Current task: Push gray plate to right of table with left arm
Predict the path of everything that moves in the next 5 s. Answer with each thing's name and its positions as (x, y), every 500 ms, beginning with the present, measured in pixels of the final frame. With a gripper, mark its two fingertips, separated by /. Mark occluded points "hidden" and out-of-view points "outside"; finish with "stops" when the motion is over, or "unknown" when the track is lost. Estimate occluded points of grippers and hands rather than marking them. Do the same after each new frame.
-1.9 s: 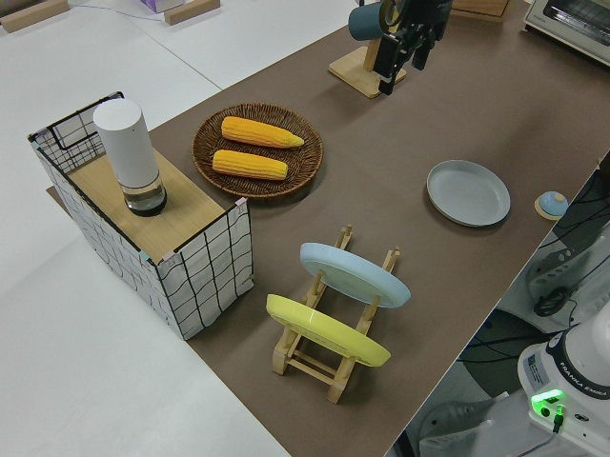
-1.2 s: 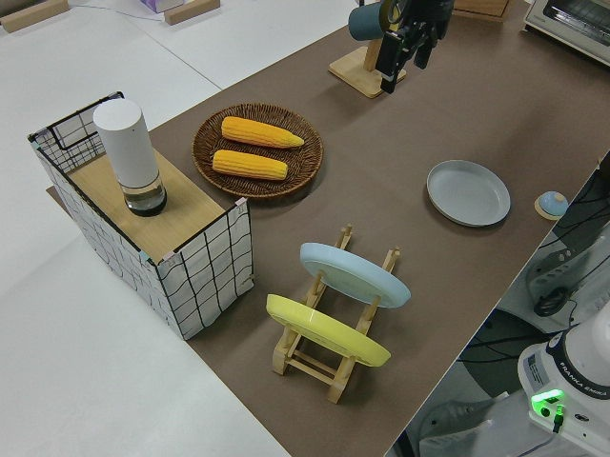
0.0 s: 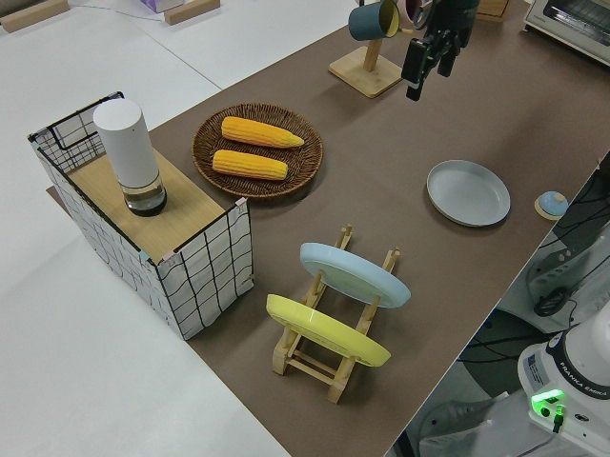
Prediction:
gray plate: (468, 193) (468, 193) (468, 193) (468, 193) (468, 193) (468, 193) (468, 193) (468, 193) (468, 193) (465, 190) (459, 185)
black robot gripper: (414, 98)/(444, 74) (436, 116)/(464, 93) (439, 139)/(466, 116) (436, 162)/(463, 139) (434, 185)/(461, 163) (433, 198)/(460, 174) (433, 208)/(459, 184) (431, 213)/(457, 190) (433, 213)/(454, 193) (436, 211)/(449, 197) (438, 208)/(444, 202)

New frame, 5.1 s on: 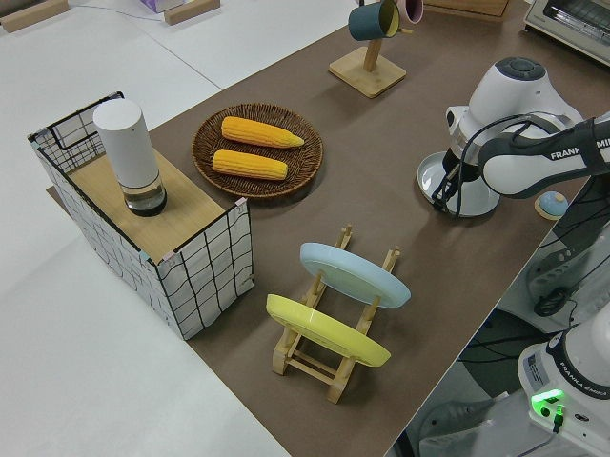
gray plate: (458, 184) (467, 170) (476, 156) (488, 141) (499, 125) (509, 112) (517, 103) (524, 95) stops
black robot gripper: (438, 208)/(443, 203) (450, 194)/(454, 189) (461, 180)/(466, 175) (475, 164)/(480, 159) (489, 148)/(493, 144) (502, 134)/(506, 130) (510, 125)/(514, 121) (518, 117)/(522, 113) (519, 117)/(526, 109) (519, 119)/(530, 107) (516, 119)/(530, 104)

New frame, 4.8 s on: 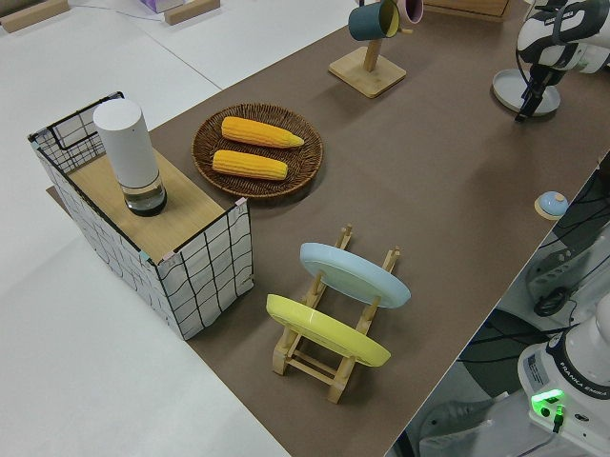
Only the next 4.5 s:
black robot gripper: (519, 120)/(533, 106) (511, 117)/(525, 101) (502, 113)/(517, 97) (493, 110)/(509, 92) (481, 98)/(499, 79) (458, 98)/(478, 78) (434, 99)/(457, 77) (417, 97)/(444, 75) (405, 94)/(435, 71) (395, 91)/(428, 68)

